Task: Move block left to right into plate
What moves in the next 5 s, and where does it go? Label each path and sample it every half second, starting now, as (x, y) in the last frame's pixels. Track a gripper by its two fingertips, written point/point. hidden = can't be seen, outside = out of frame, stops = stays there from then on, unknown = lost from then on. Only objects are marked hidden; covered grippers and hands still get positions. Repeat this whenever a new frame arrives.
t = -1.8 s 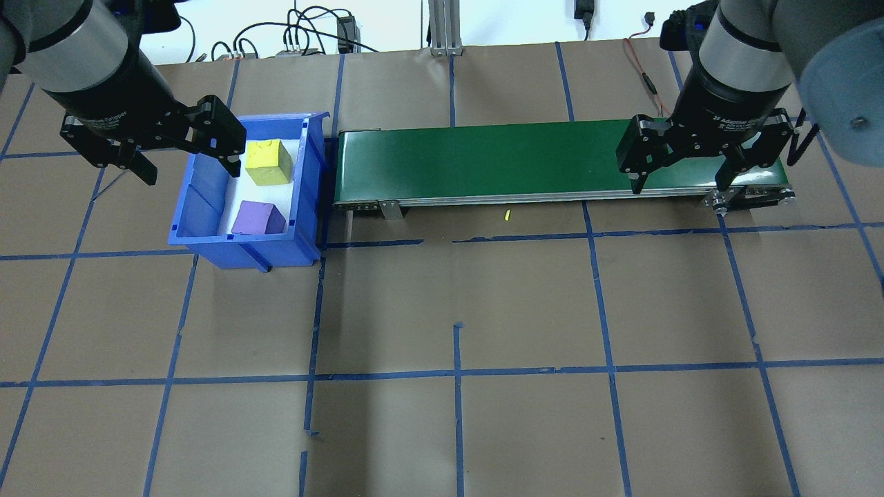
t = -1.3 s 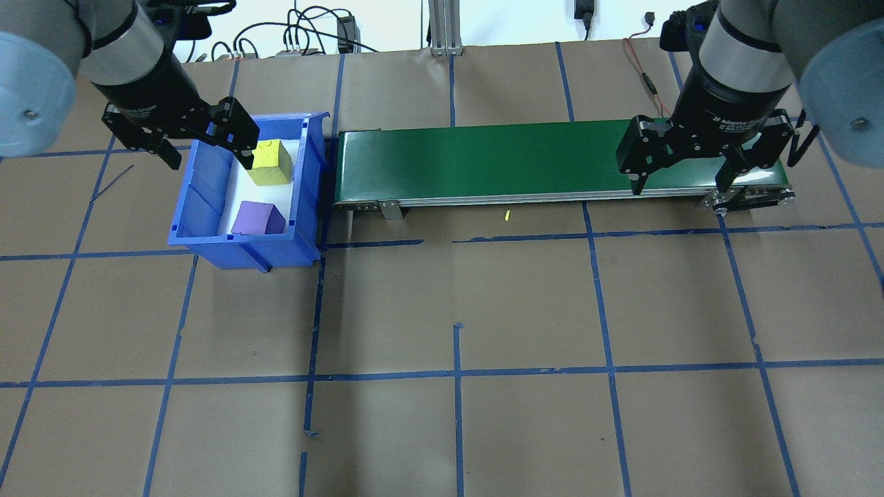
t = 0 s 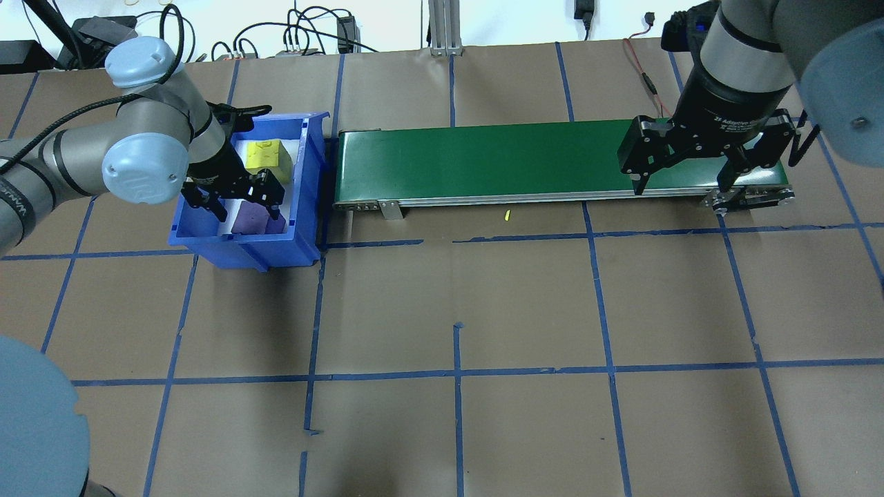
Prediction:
purple block: (258, 222) (255, 217) (244, 174) (277, 132) (358, 124) (387, 151) (403, 153) (421, 152) (439, 151) (456, 150) (474, 150)
robot's left gripper: (229, 217)/(272, 216) (246, 228)/(265, 228) (223, 177)/(243, 177) (267, 125)/(290, 125) (340, 127)/(377, 125) (356, 149)/(403, 147) (341, 133)/(392, 131) (261, 113)/(314, 108) (230, 142)/(278, 134) (252, 164)/(280, 159) (254, 157)/(275, 153)
robot's right gripper: (639, 187)/(718, 186) (639, 187)/(718, 186) (639, 187)/(718, 186) (639, 187)/(718, 186) (636, 194)/(715, 193) (596, 155)/(663, 158) (553, 119)/(608, 133) (531, 110)/(578, 130) (516, 124)/(561, 148) (513, 139)/(557, 164) (512, 137)/(556, 162)

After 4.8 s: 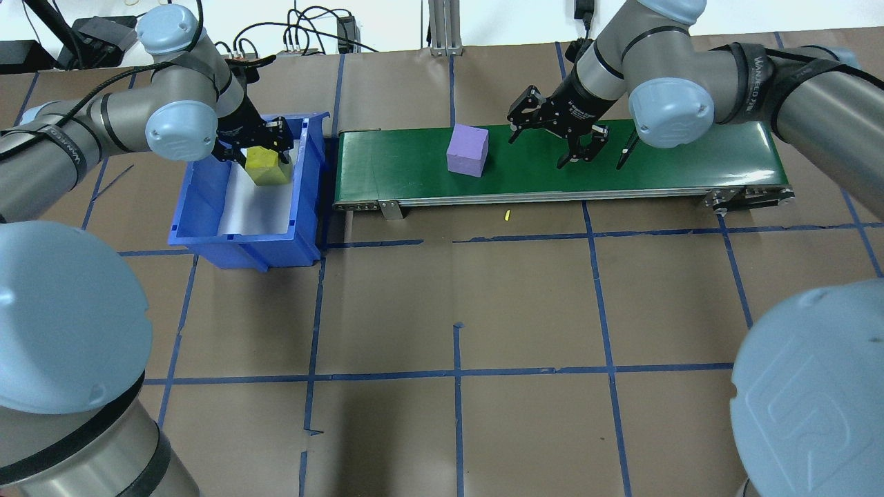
purple block: (467, 150) (484, 149) (503, 149) (521, 149) (548, 145) (619, 135) (778, 133) hidden hidden hidden hidden
yellow block: (268, 163) (254, 141) (273, 111) (330, 117) (360, 140) (370, 158) (389, 157) (405, 156) (423, 156) (440, 155) (459, 154)
robot's left gripper: (258, 166)/(279, 162) (244, 141)/(268, 137) (253, 107)/(280, 104) (323, 118)/(349, 116) (345, 136)/(382, 134) (343, 155)/(391, 152) (327, 141)/(380, 138) (240, 138)/(307, 136) (166, 155)/(242, 148) (168, 162)/(244, 153) (166, 163)/(242, 158)
robot's right gripper: (512, 140)/(557, 164) (508, 136)/(551, 161) (505, 131)/(547, 156) (505, 130)/(547, 155) (525, 149)/(541, 157) (600, 133)/(618, 132) (777, 145)/(794, 136) outside outside outside outside

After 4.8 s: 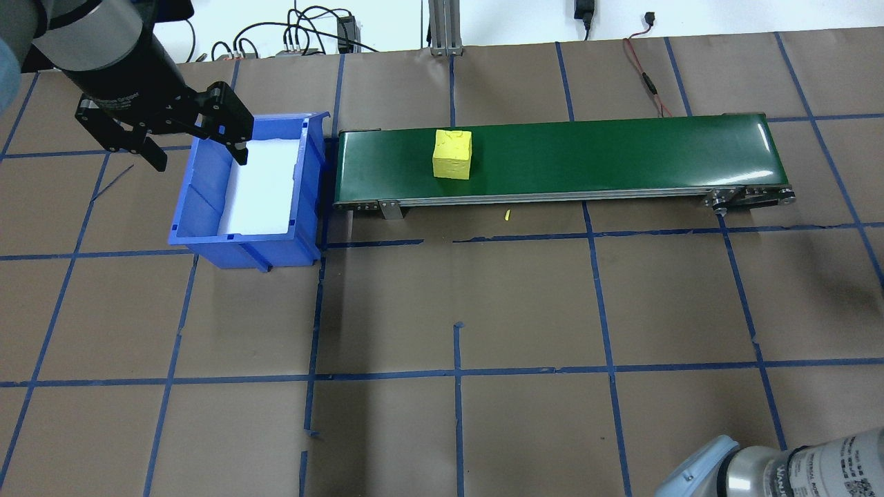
yellow block: (452, 155) (470, 153) (488, 152) (507, 152) (525, 151) (544, 150) (563, 150) (581, 149) (616, 145) (740, 152) (849, 163)
robot's right gripper: outside (851, 215)/outside (702, 174)/(760, 162) (616, 175)/(672, 174) (587, 173)/(639, 178) (574, 142)/(624, 152) (563, 133)/(610, 146) (567, 142)/(596, 150) (589, 150)/(605, 151) (713, 138)/(730, 131) outside

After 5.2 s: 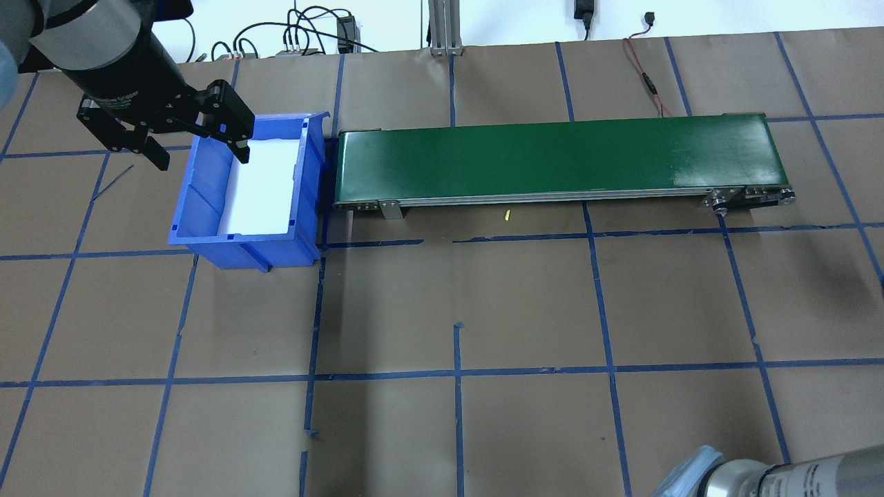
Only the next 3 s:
robot's right gripper: outside outside outside outside (871, 264)/outside (714, 197)/(780, 189) (681, 155)/(757, 150)

